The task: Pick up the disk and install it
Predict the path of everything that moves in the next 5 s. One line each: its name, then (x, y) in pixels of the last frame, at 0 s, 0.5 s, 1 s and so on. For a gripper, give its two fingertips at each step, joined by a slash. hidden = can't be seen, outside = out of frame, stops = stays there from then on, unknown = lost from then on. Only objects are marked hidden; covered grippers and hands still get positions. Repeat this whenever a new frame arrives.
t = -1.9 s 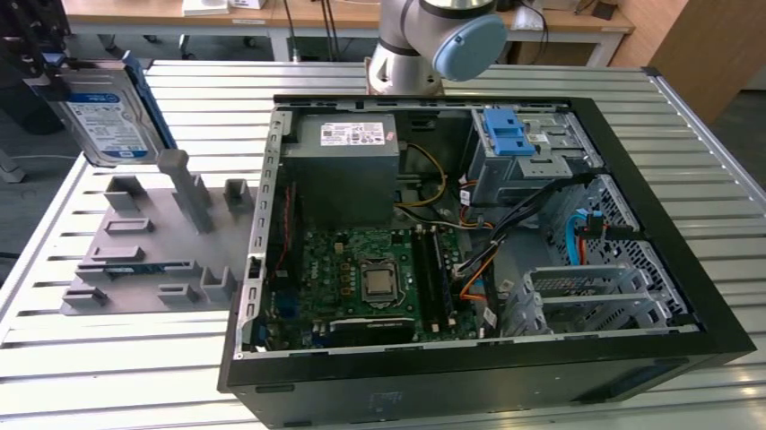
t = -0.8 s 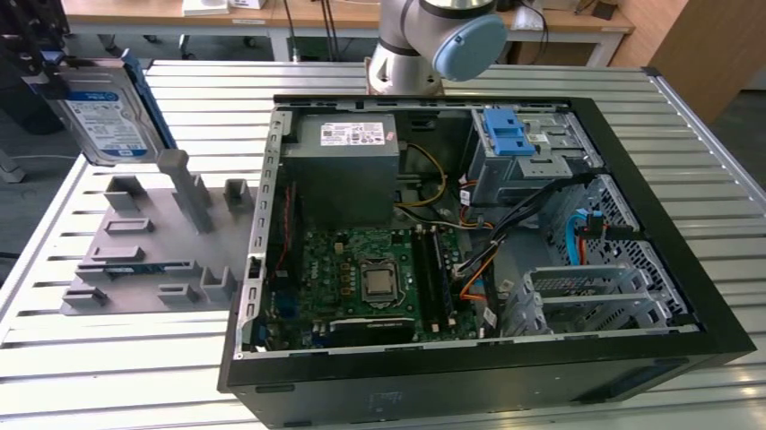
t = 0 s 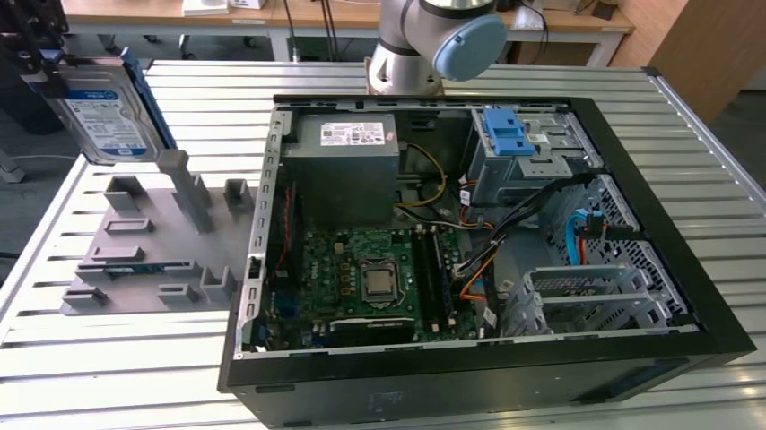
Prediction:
gripper: (51, 93)/(60, 79) (50, 92)/(59, 77) (50, 91)/(59, 77) (50, 90)/(58, 76) (49, 89)/(57, 75) (48, 88)/(57, 73) (47, 86)/(56, 72) (46, 85)/(54, 70) (45, 83)/(53, 69) stops

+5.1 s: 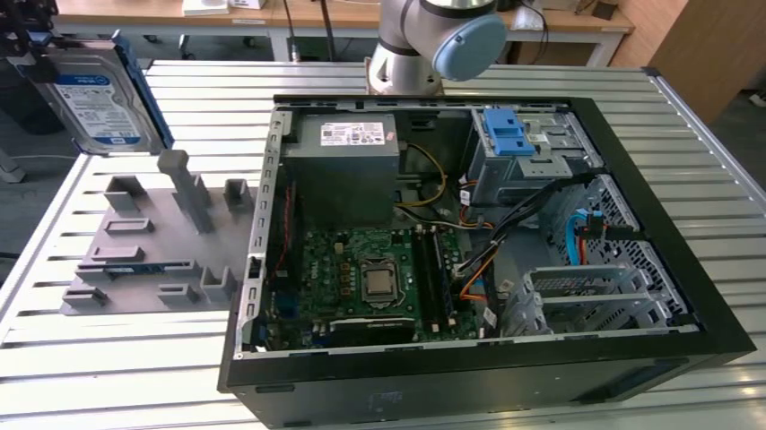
hard disk in blue caddy: (102, 97) (101, 95) (100, 94) (99, 93) (99, 92) (98, 90) (97, 89) (96, 87) stops
gripper: (42, 79)/(50, 64) (41, 77)/(49, 63) (40, 76)/(49, 61) (40, 74)/(48, 60) (38, 73)/(47, 58) (37, 71)/(46, 57) (36, 70)/(45, 55) (35, 68)/(43, 54) stops

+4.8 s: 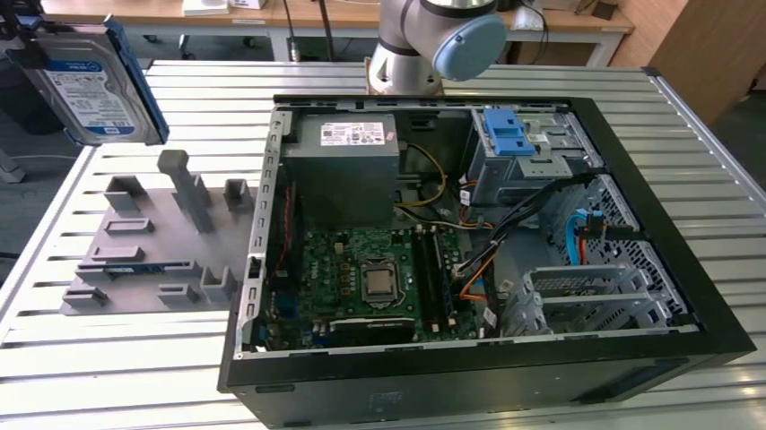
hard disk in blue caddy: (95, 84) (94, 83) (93, 81) (92, 79) (91, 78) (90, 76) (88, 74) (87, 73) stops
gripper: (32, 64)/(41, 50) (31, 63)/(40, 49) (31, 62)/(39, 47) (29, 60)/(38, 46) (28, 59)/(36, 45) (26, 57)/(35, 42) (25, 54)/(33, 40) (24, 52)/(32, 38) stops

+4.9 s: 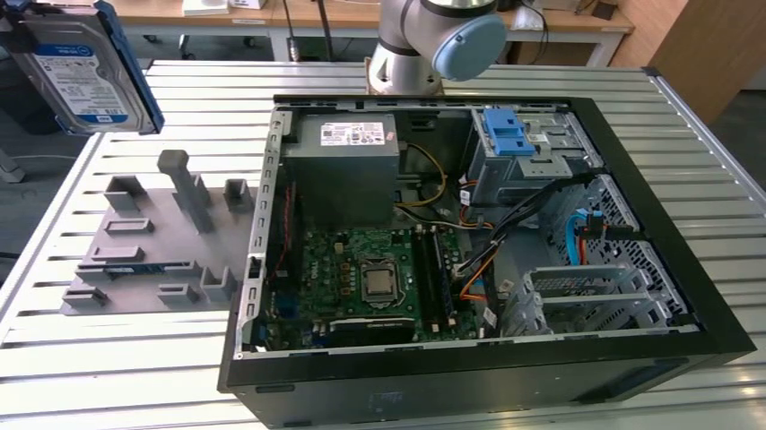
hard disk in blue caddy: (85, 69) (84, 68) (83, 66) (82, 65) (82, 64) (81, 63) (80, 61) (79, 59) stops
gripper: (20, 48)/(29, 33) (19, 46)/(28, 32) (18, 45)/(26, 31) (17, 44)/(25, 29) (16, 42)/(24, 28) (15, 40)/(24, 26) (14, 38)/(23, 24) (13, 37)/(21, 22) (12, 35)/(20, 21) stops

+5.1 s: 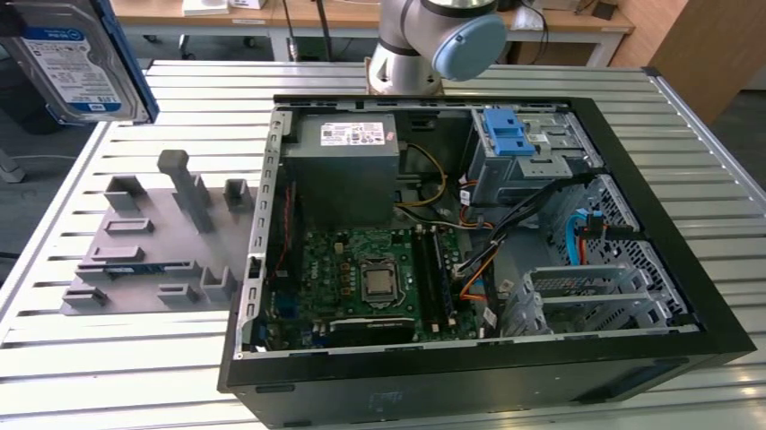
hard disk in blue caddy: (77, 55) (76, 53) (75, 52) (73, 49) (71, 47) (70, 44) (68, 42) (67, 40) (66, 38) stops
gripper: (10, 31)/(18, 17) (8, 30)/(16, 15) (7, 28)/(15, 13) (5, 25)/(13, 11) (3, 22)/(12, 8) (2, 19)/(10, 5) (0, 17)/(8, 2) (0, 14)/(7, 2) stops

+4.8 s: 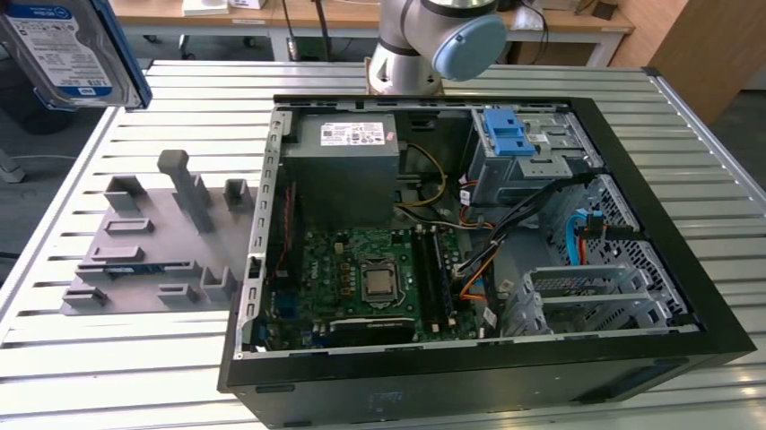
hard disk in blue caddy: (63, 35) (61, 30) (59, 26) (56, 21) (54, 17) (52, 14) (51, 11) (49, 8) stops

